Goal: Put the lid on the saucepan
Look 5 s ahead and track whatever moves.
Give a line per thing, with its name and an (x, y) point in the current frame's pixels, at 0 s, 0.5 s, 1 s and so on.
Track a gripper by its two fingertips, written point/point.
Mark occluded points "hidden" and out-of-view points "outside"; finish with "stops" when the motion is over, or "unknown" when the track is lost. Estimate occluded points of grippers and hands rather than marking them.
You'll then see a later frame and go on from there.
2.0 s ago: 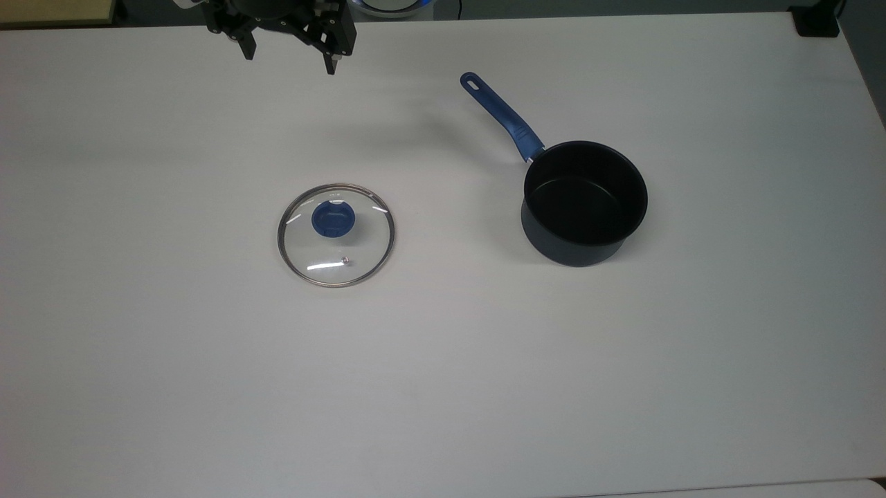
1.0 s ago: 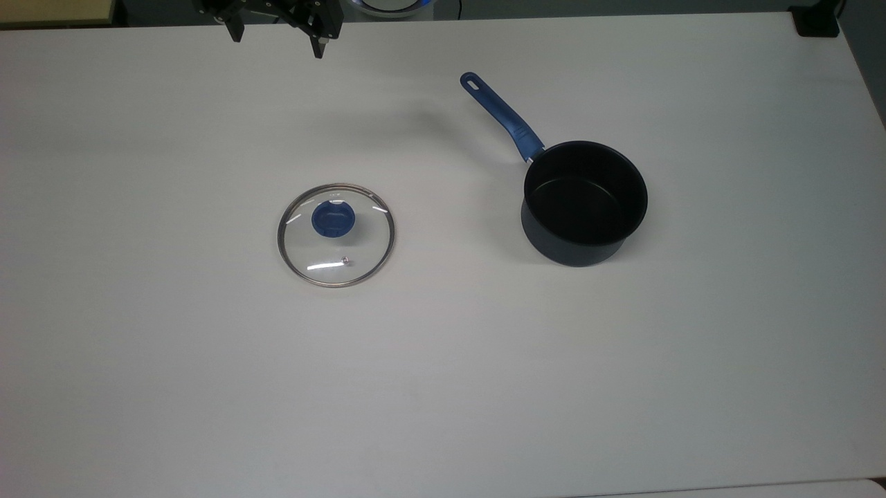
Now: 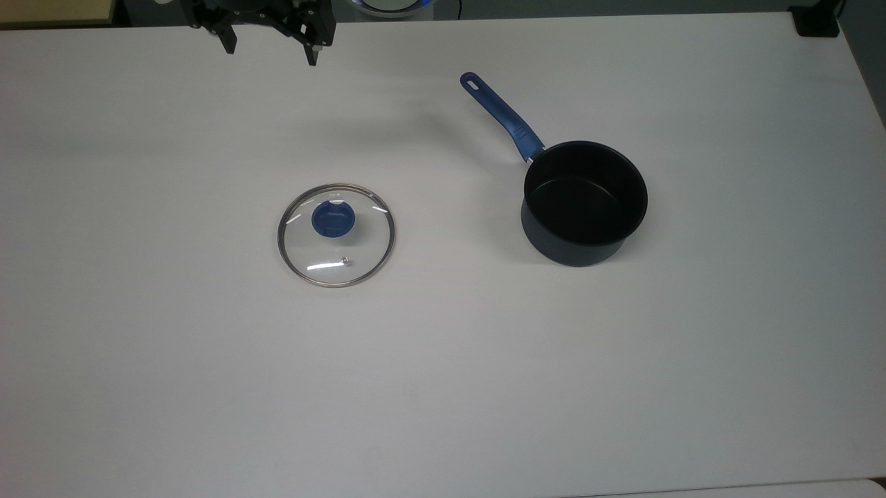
glass lid with blue knob: (336, 234) (336, 234) (336, 234) (336, 234) (336, 234) (336, 234) (336, 234) (335, 233) (321, 208) (309, 178) (347, 176)
black two-finger robot gripper: (230, 53)/(313, 65) (244, 78)/(324, 89) (265, 143)/(341, 151) (299, 200)/(369, 204) (308, 222)/(376, 226) (302, 228)/(369, 230) (305, 229)/(364, 231) (309, 229)/(359, 230) (292, 201)/(344, 205) (278, 169)/(333, 173) (314, 167)/(370, 170)

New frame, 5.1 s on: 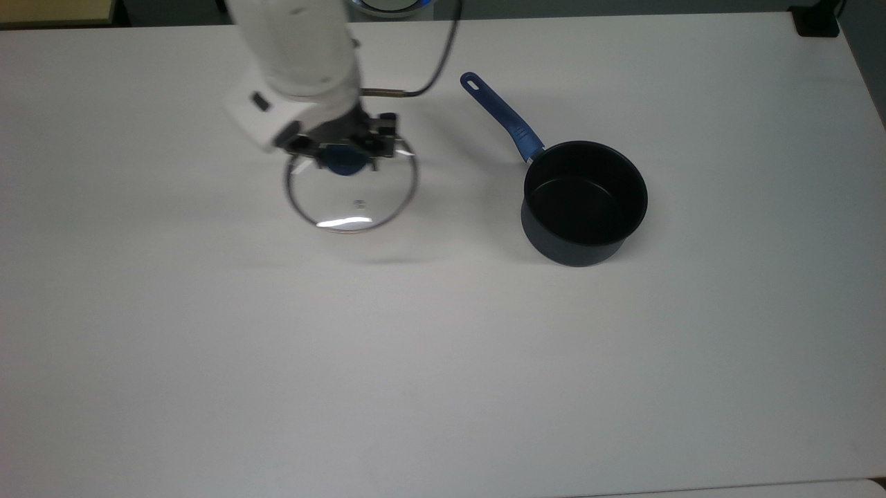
glass lid with blue knob: (352, 177) (464, 170) (544, 169) (576, 180) (588, 186) (590, 191) stops
black two-finger robot gripper: (318, 167)/(375, 170) (436, 163)/(491, 165) (518, 160)/(575, 165) (550, 170)/(607, 178) (565, 175)/(621, 186) (568, 182)/(623, 191) (565, 184)/(620, 193) (564, 184)/(619, 194) (556, 182)/(626, 195) (534, 164)/(610, 175) (465, 115)/(544, 119)

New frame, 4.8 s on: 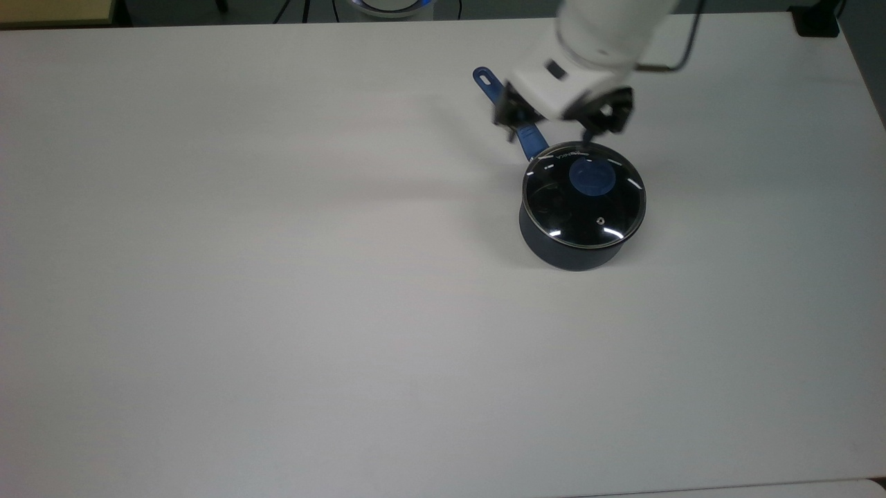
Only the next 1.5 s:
black two-finger robot gripper: (509, 141)/(586, 148) (402, 81)/(484, 83) (304, 52)/(387, 57) (284, 47)/(367, 54)

